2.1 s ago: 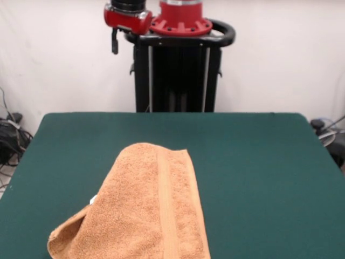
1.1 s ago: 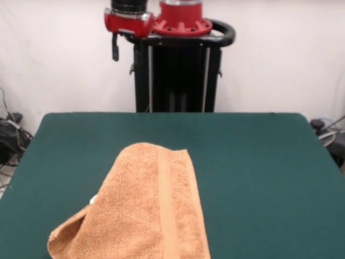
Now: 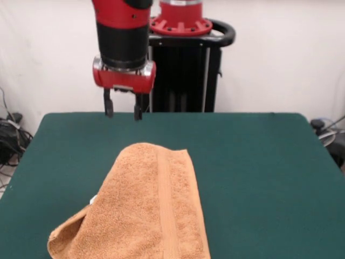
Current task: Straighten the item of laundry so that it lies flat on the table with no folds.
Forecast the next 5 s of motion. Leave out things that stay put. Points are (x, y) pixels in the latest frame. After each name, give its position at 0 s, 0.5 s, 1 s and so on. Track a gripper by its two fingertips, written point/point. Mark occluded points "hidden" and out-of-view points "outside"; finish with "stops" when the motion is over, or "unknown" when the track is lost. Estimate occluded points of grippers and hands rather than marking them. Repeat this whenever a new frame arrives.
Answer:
gripper: (137, 115)/(117, 114) (140, 153)/(118, 151) (144, 187)/(120, 184) (141, 193)/(118, 188) (122, 185)/(100, 179) (120, 175)/(98, 169) (125, 169)/(105, 162) (95, 164)/(75, 156) (26, 178)/(9, 169) (33, 194)/(15, 185) (37, 194)/(19, 186)

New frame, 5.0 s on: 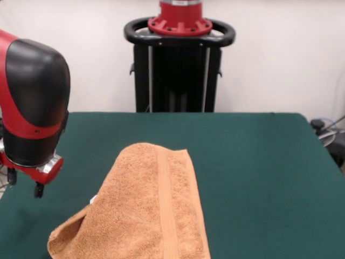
gripper: (37, 194)/(19, 186) (33, 197)/(14, 189) (37, 201)/(17, 193) (52, 198)/(31, 191) (54, 198)/(34, 191) (44, 207)/(23, 200) (44, 205)/(24, 197) (65, 168)/(46, 162) (59, 163)/(39, 157) (32, 212)/(10, 206) (26, 246)/(2, 239)

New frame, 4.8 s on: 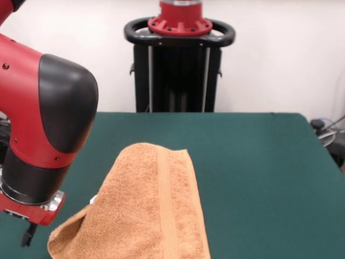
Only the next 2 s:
gripper: (23, 244)/outside (39, 247)/(15, 240) (69, 248)/(46, 242) (82, 254)/(60, 248) (96, 244)/(76, 239)

